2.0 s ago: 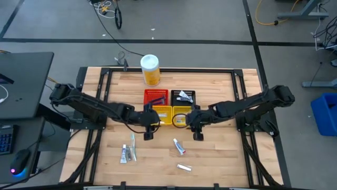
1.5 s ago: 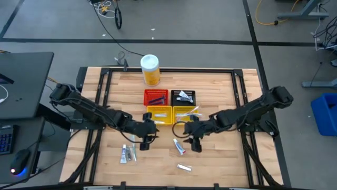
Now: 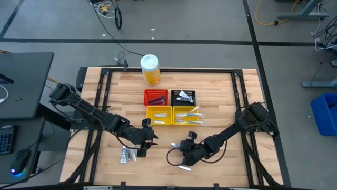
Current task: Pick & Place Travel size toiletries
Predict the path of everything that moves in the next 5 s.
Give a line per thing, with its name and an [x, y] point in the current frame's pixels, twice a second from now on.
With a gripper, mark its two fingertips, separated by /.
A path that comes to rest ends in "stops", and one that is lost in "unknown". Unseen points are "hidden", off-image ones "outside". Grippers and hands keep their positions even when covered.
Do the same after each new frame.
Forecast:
toothpaste tube with red end: [179, 148] [184, 128] [185, 107] [183, 95] hidden hidden [189, 98] stops
robot's left gripper: [158, 139]/[158, 144] [158, 139]/[158, 144] [159, 137]/[158, 142] [159, 136]/[159, 141] [159, 136]/[159, 141] [159, 136]/[159, 141] [159, 134]/[159, 139] [159, 135]/[158, 140] [156, 131]/[156, 136] [155, 137]/[155, 141] [153, 138]/[153, 143]
robot's right gripper: [180, 149]/[181, 145] [180, 147]/[181, 144] [185, 108]/[185, 105] [185, 100]/[186, 98] [185, 100]/[186, 96] [184, 108]/[184, 101] [183, 125]/[183, 118] [188, 146]/[187, 139] [188, 159]/[187, 151] [187, 165]/[187, 157] [187, 169]/[186, 161]

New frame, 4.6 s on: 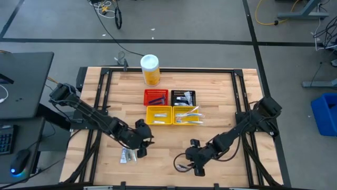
wrapped silver nail clipper: [184, 168] [184, 168] [184, 168] [182, 165] [177, 156] [171, 142] hidden hidden hidden hidden hidden
robot's left gripper: [154, 138]/[154, 142] [153, 139]/[153, 144] [153, 141]/[153, 146] [154, 141]/[154, 146] [161, 141]/[161, 146] [167, 137]/[167, 145] [171, 132]/[170, 140] [168, 130]/[168, 134] [168, 130]/[168, 132] [163, 120]/[164, 121] [158, 114]/[159, 117]
robot's right gripper: [188, 166]/[187, 158] [187, 170]/[186, 162] [185, 171]/[184, 165] [184, 166]/[184, 164] [181, 151]/[181, 149] [172, 142]/[172, 141] [170, 136]/[170, 134] [169, 134]/[169, 132] [171, 132]/[171, 128] [179, 129]/[179, 123] [180, 129]/[181, 123]

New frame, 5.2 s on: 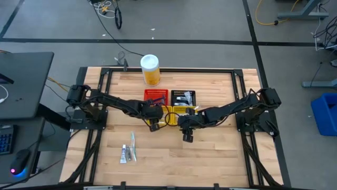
wrapped teal toothbrush: [133, 147] [133, 147] [133, 147] [133, 147] [134, 148] hidden hidden hidden [165, 118] [166, 117] [174, 113]
robot's left gripper: [158, 114]/[159, 118] [152, 121]/[154, 125] [136, 137]/[140, 140] [131, 143]/[135, 145] [134, 144]/[138, 146] [143, 143]/[144, 143] [162, 124]/[162, 124] [162, 120]/[163, 121] [164, 118]/[165, 118] [165, 118]/[166, 119] [164, 120]/[166, 123]
robot's right gripper: [180, 130]/[181, 124] [180, 130]/[181, 124] [180, 130]/[181, 125] [178, 131]/[179, 126] [176, 131]/[177, 126] [175, 131]/[176, 126] [166, 136]/[166, 131] [160, 129]/[160, 124] [158, 126]/[159, 121] [159, 122]/[159, 121] [171, 112]/[171, 111]

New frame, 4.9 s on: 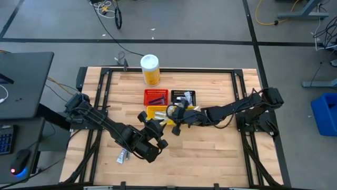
wrapped teal toothbrush: [171, 112] [186, 116] [187, 117] [188, 118] [190, 119] stops
robot's left gripper: [164, 119]/[166, 122] [162, 118]/[164, 121] [163, 111]/[165, 114] [163, 107]/[165, 109] [163, 107]/[165, 109] [149, 110]/[151, 113] [138, 119]/[140, 125] [130, 134]/[133, 137] [125, 146]/[129, 150] [122, 149]/[127, 152] [122, 149]/[126, 152]
robot's right gripper: [166, 116]/[166, 115] [192, 117]/[192, 116] [204, 115]/[204, 114] [200, 114]/[200, 113] [198, 116]/[198, 112] [193, 119]/[192, 113] [187, 127]/[186, 119] [185, 128]/[184, 121] stops

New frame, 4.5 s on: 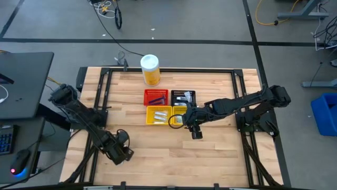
white and blue toothpaste tube: [123, 154] [123, 154] [128, 151] [145, 133] [155, 124] [156, 122] [157, 120] [167, 110] [178, 101] [180, 99] hidden
robot's left gripper: [122, 150]/[127, 152] [122, 149]/[126, 152] [127, 145]/[129, 147] [146, 126]/[148, 128] [156, 119]/[158, 123] [157, 118]/[159, 121] [158, 116]/[160, 120] [158, 116]/[161, 120] [158, 116]/[161, 120] [158, 116]/[161, 120] [159, 120]/[161, 124]
robot's right gripper: [185, 128]/[184, 121] [184, 128]/[183, 121] [182, 129]/[181, 121] [165, 134]/[165, 128] [157, 131]/[157, 124] [155, 127]/[155, 122] [155, 124]/[155, 121] [164, 113]/[164, 111] [183, 98]/[184, 96] [185, 98]/[186, 96] [186, 100]/[187, 95]

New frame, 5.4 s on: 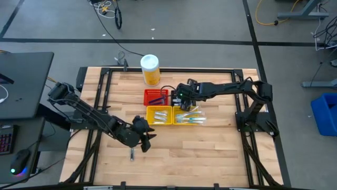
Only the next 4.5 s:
wrapped gray nail clipper: [132, 154] hidden hidden hidden hidden hidden hidden hidden hidden [162, 117]
robot's left gripper: [155, 130]/[156, 134] [143, 139]/[146, 144] [132, 145]/[136, 148] [128, 154]/[133, 157] [129, 152]/[131, 152] [139, 141]/[141, 141] [155, 117]/[156, 118] [160, 114]/[161, 116] [158, 113]/[160, 116] [155, 109]/[157, 114]
robot's right gripper: [183, 99]/[185, 92] [178, 108]/[179, 102] [176, 115]/[177, 109] [174, 118]/[175, 112] [173, 118]/[174, 112] [173, 118]/[174, 112] [179, 121]/[180, 116] [180, 120]/[181, 114] [179, 120]/[180, 114] [184, 120]/[185, 114]

